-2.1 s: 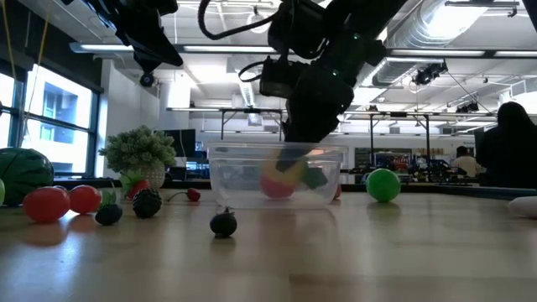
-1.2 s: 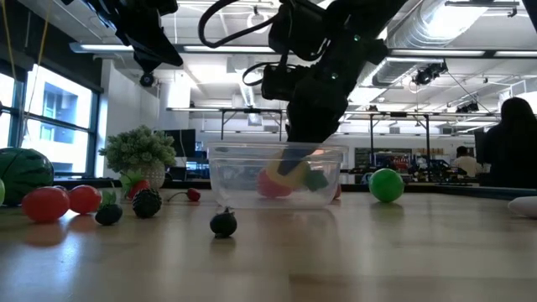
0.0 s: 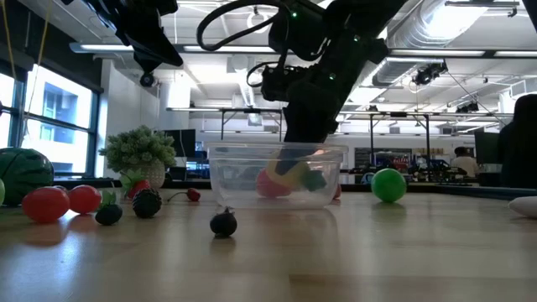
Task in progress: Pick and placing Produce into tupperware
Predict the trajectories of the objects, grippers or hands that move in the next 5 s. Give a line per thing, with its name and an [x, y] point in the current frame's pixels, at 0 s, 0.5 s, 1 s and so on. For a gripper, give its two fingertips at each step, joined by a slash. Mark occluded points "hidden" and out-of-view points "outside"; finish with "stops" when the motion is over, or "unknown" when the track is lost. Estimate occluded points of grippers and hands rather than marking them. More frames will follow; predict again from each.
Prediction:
yellow toy pineapple: [294, 174] [294, 174] [294, 174] [290, 174] [287, 183] stops
robot's right gripper: [281, 171]/[283, 174] [281, 173]/[284, 173] [282, 173]/[284, 173] [276, 170]/[281, 170] [275, 169]/[281, 171] [283, 118]/[288, 128] [361, 107]/[377, 113] [372, 132]/[402, 133] [374, 164]/[405, 160] [365, 175]/[398, 171] [372, 200]/[406, 198]

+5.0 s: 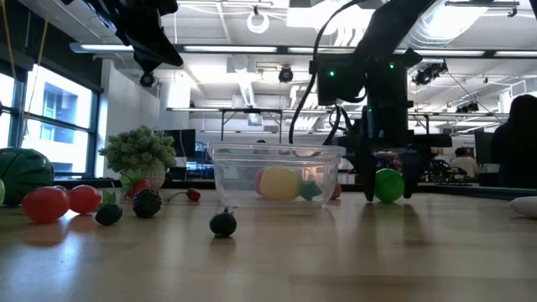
yellow toy pineapple: [287, 185] [287, 185] [287, 185] [287, 185] [287, 185] [287, 185] [288, 184] [293, 183] [309, 184] stops
round green toy fruit: [388, 185] [386, 185] [385, 184] [382, 176] [365, 153] [301, 90] [288, 130] [303, 166] [311, 167] [313, 166] [315, 175]
round pink-red toy fruit: [272, 182] [272, 182] [272, 182] [272, 182] [272, 182] [272, 182] [272, 182] [272, 182] [282, 182] stops
clear plastic container: [276, 175] [276, 175] [276, 175] [276, 175] [276, 175] [276, 175] [276, 175] [276, 175] [288, 175] [292, 175] [293, 175]
robot's right gripper: [372, 200]/[406, 198] [368, 199]/[401, 197] [370, 199]/[396, 197] [369, 198]/[394, 197] [359, 170]/[383, 172] [278, 67]/[289, 86] [264, 130]/[276, 140] [272, 164]/[283, 165] [296, 173]/[308, 172] [296, 171]/[309, 170] [291, 170]/[309, 168]

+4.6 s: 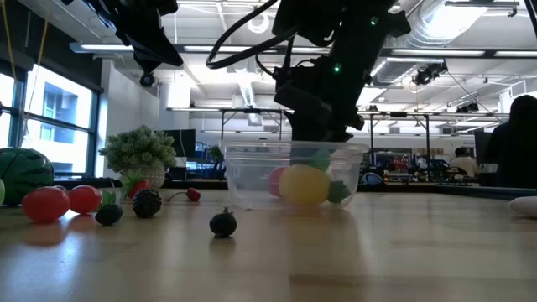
round green toy fruit: [313, 166] [315, 177] [316, 182] stops
robot's right gripper: [295, 170]/[309, 169] [289, 163]/[308, 163] [316, 81]/[332, 85] [346, 141]/[357, 143] [346, 159]/[356, 160] [333, 183]/[342, 184] [330, 185]/[338, 186] [327, 187]/[334, 188] [328, 196]/[334, 196] [326, 195]/[330, 195] [327, 195]/[329, 195]

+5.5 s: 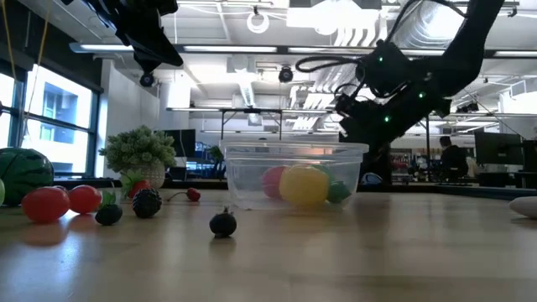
small red toy fruit: [334, 168] [326, 95] hidden hidden hidden hidden hidden hidden hidden hidden hidden
robot's right gripper: [322, 171]/[325, 172] [319, 88]/[320, 93] [295, 125]/[298, 127] [300, 167]/[304, 166] [301, 169]/[306, 168] [298, 161]/[305, 159] [318, 57]/[322, 62] [374, 51]/[370, 58] [370, 50]/[367, 53] [374, 50]/[371, 54] [376, 52]/[373, 56]

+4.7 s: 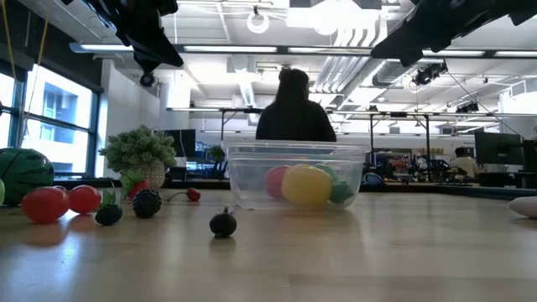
robot's left gripper: [182, 50]/[182, 50] [182, 50]/[182, 50] [195, 39]/[195, 39] [192, 41]/[192, 41] outside outside [128, 13]/[128, 13] [194, 66]/[182, 64] [227, 100]/[195, 96] [242, 159]/[212, 160] [244, 161]/[202, 162]
robot's right gripper: [376, 51]/[372, 55] [376, 52]/[373, 56] [376, 52]/[373, 56] [376, 52]/[373, 56] [376, 52]/[373, 55] [376, 52]/[373, 55] [377, 53]/[373, 57] [378, 56]/[374, 59] [380, 60]/[377, 63] [385, 69]/[381, 72] [387, 75]/[383, 77]

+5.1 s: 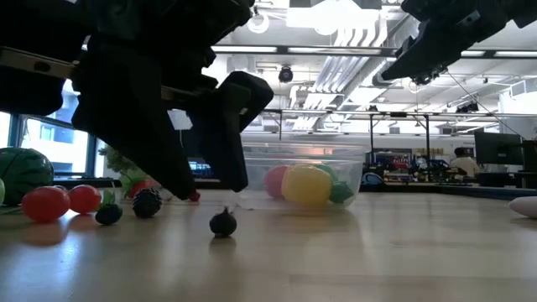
dark toy blueberry: [223, 223] [223, 223] [223, 223] [222, 223] [222, 218] [229, 174] [258, 40] hidden hidden hidden hidden
robot's left gripper: [249, 160]/[206, 161] [257, 185]/[213, 189] [254, 187]/[216, 191] [248, 193]/[223, 195] [246, 206]/[225, 209] [242, 186]/[230, 187] [275, 28]/[270, 27] [279, 51]/[278, 49] [270, 133]/[268, 132] [274, 162]/[272, 162] [277, 157]/[275, 156]

